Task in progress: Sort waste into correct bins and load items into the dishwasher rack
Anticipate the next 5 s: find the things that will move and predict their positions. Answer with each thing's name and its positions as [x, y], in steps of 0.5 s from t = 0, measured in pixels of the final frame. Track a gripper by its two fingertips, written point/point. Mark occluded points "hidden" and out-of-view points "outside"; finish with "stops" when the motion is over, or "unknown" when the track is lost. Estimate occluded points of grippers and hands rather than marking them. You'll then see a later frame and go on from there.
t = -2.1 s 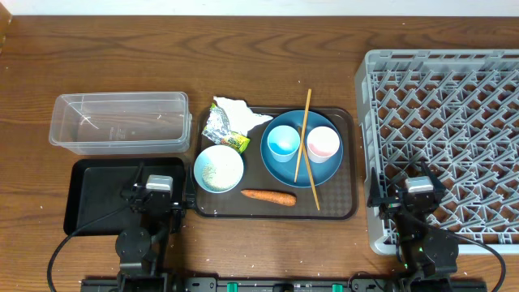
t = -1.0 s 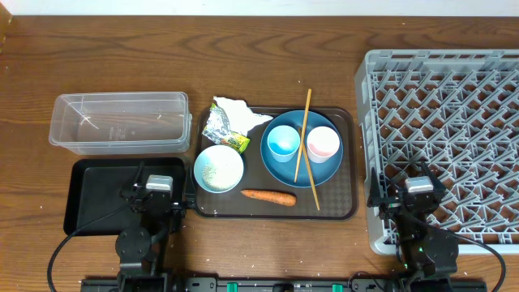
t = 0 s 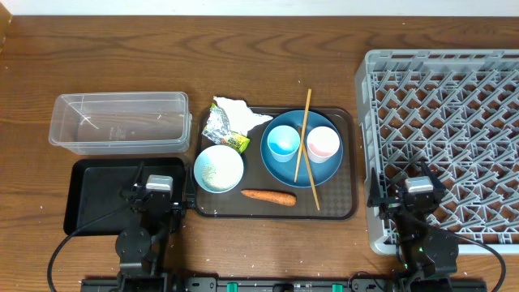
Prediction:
robot's left gripper: [145, 162]/[189, 167] [145, 162]/[189, 167] [145, 162]/[189, 167] [145, 162]/[189, 167] [145, 162]/[189, 167] [145, 162]/[189, 167] [157, 162]/[198, 168] [168, 162]/[205, 170] [156, 142]/[198, 149] [163, 110]/[203, 101] [188, 125]/[223, 114]

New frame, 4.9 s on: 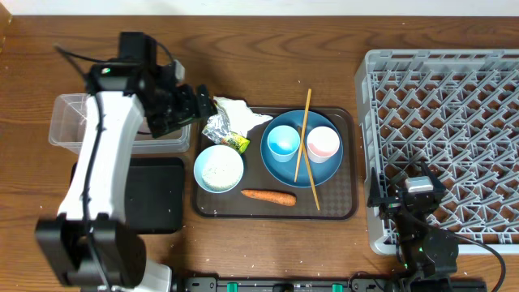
robot's left gripper: [182, 124]/[217, 111] [203, 118]/[242, 117] [202, 107]/[242, 108] [203, 108]/[241, 109] [201, 110]/[241, 112] [202, 111]/[234, 109] [192, 114]/[223, 108] [198, 120]/[221, 114] [204, 122]/[226, 115] [212, 126]/[232, 119] [216, 125]/[228, 122]

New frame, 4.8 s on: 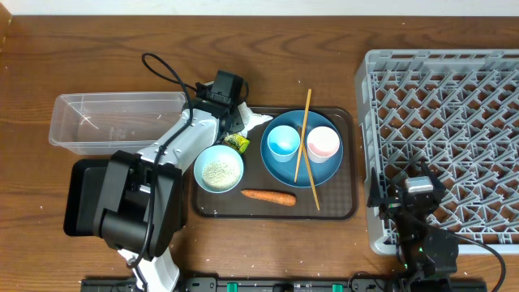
green and silver foil wrapper: [222, 131] [223, 131] [224, 131] [224, 132] [220, 131] [216, 130] [213, 129] hidden hidden [187, 91] [144, 96]
robot's left gripper: [215, 126]/[230, 121] [218, 125]/[227, 122] [217, 126]/[227, 123] [222, 125]/[222, 125] [210, 110]/[211, 110] [196, 115]/[210, 110] [211, 134]/[229, 131] [216, 144]/[233, 141] [224, 143]/[225, 143] [215, 115]/[216, 114] [169, 106]/[170, 105]

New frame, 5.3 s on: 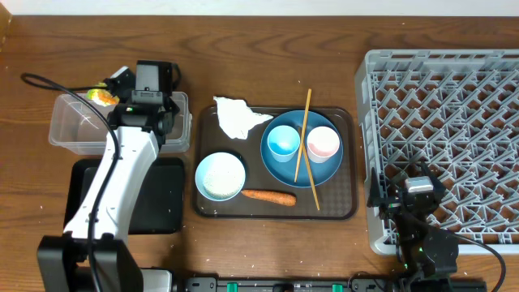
green and silver foil wrapper: [115, 99] hidden [138, 130] stops
robot's left gripper: [146, 110]/[147, 109] [137, 121]/[151, 109] [163, 110]/[180, 100] [211, 106]/[230, 104] [214, 109]/[237, 106] [219, 112]/[242, 109] [228, 113]/[250, 111] [230, 116]/[252, 114] [231, 119]/[250, 118] [239, 118]/[240, 118] [228, 117]/[245, 116]

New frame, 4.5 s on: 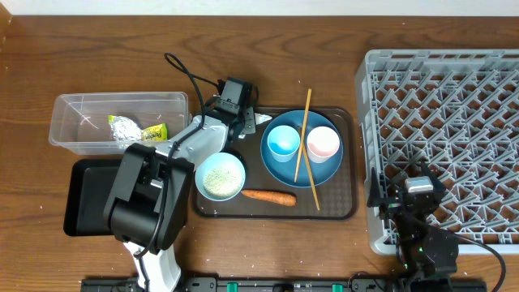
crumpled white napkin: [239, 118] [239, 118] [239, 118] [239, 117] [239, 118] [237, 123] [235, 128] [233, 131] [233, 133] [233, 126] [238, 126]
robot's left gripper: [239, 118]/[240, 118] [228, 117]/[245, 115] [229, 125]/[245, 123] [238, 123]/[239, 123] [235, 111]/[236, 111] [213, 101]/[214, 101] [208, 109]/[236, 104] [217, 129]/[240, 127] [229, 128]/[230, 128] [222, 106]/[225, 106] [202, 108]/[227, 108]

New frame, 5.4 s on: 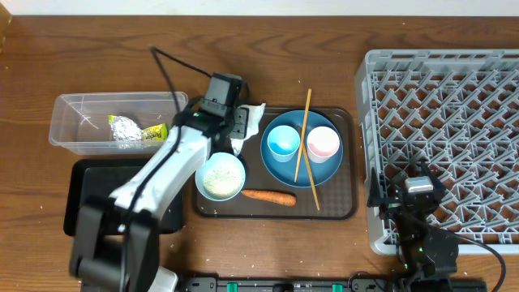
crumpled white napkin: [242, 125] [244, 126] [244, 126] [244, 126] [242, 114] [183, 87] [135, 98] [138, 118] [138, 126] stops
robot's left gripper: [218, 114]/[241, 118] [233, 124]/[252, 133] [235, 128]/[253, 137] [243, 131]/[244, 132] [242, 116]/[243, 116] [191, 94]/[192, 94] [142, 112]/[144, 110] [138, 120]/[161, 101] [179, 118]/[200, 108] [212, 173]/[228, 169] [207, 177]/[216, 173]

